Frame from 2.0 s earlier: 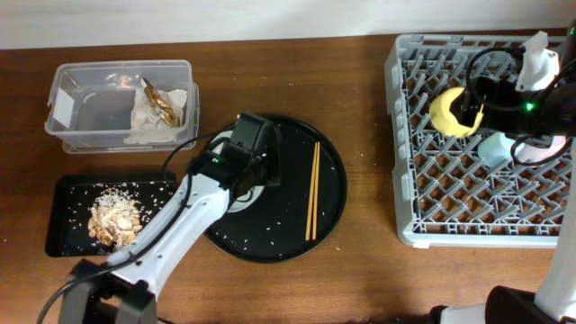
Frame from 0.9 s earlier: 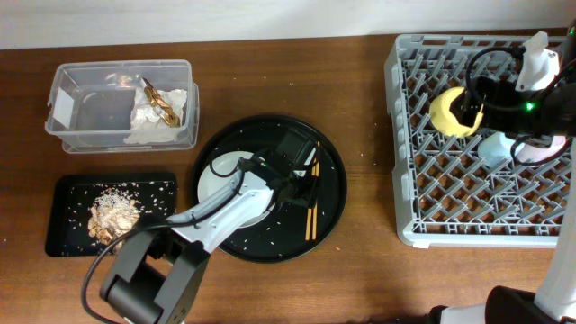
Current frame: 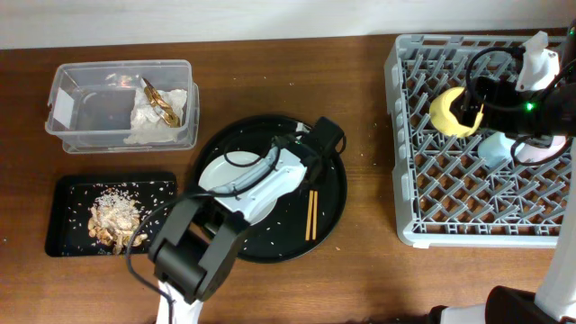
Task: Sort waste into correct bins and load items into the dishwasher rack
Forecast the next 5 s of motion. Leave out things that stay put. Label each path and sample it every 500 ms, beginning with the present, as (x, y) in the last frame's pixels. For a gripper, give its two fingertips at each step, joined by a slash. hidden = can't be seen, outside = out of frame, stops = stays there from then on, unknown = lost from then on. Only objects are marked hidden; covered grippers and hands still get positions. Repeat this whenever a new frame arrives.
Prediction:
wooden chopstick: (311, 192) (302, 192) (302, 192) (302, 192) (302, 192) (302, 192) (302, 192) (302, 192) (302, 192) (325, 179) (381, 148)
wooden chopstick: (317, 190) (317, 190) (317, 190) (317, 190) (317, 190) (317, 190) (374, 144) hidden hidden hidden hidden
robot's left gripper: (293, 175)/(314, 178) (302, 178)/(309, 179) (245, 139)/(288, 138) (57, 159)/(96, 121) stops
robot's right gripper: (450, 107)/(499, 122) (450, 107)/(499, 122) (450, 107)/(499, 122) (450, 107)/(499, 122) (309, 151)/(343, 151) (314, 173)/(320, 173) (368, 117)/(369, 117) (414, 91)/(435, 91) (290, 148)/(313, 146) (299, 185)/(308, 185) (346, 122)/(347, 122)

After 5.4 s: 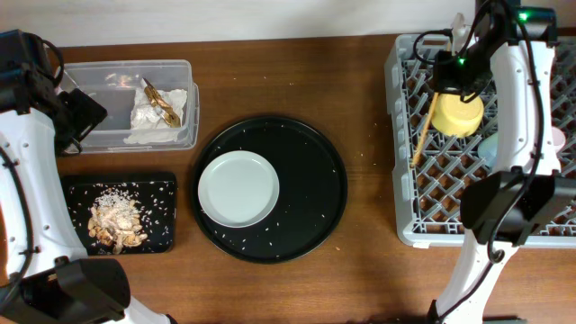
wooden chopstick: (427, 123) (412, 133) (414, 140) stops
small pale grey plate: (239, 189) (239, 189) (239, 189) (284, 160) (397, 87) (437, 72) (425, 67) stops
robot's right gripper: (433, 90)/(438, 90) (295, 130)/(333, 120) (268, 175)/(280, 171) (273, 178)/(275, 178) (398, 72)/(398, 72) (477, 75)/(477, 75) (404, 47)/(452, 59) (355, 232)/(402, 217) (344, 214)/(385, 197) (392, 197)/(437, 188) (403, 196)/(449, 193)

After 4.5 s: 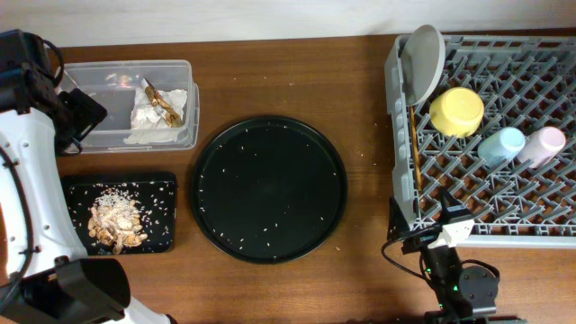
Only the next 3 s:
robot's left gripper: (54, 161)/(92, 122) (54, 161)/(93, 122) (100, 158)/(144, 129) (151, 208)/(194, 199) (143, 211)/(189, 204) (138, 208)/(188, 204) (139, 208)/(188, 205)
robot's right gripper: (392, 197)/(437, 188) (403, 196)/(449, 193) stops

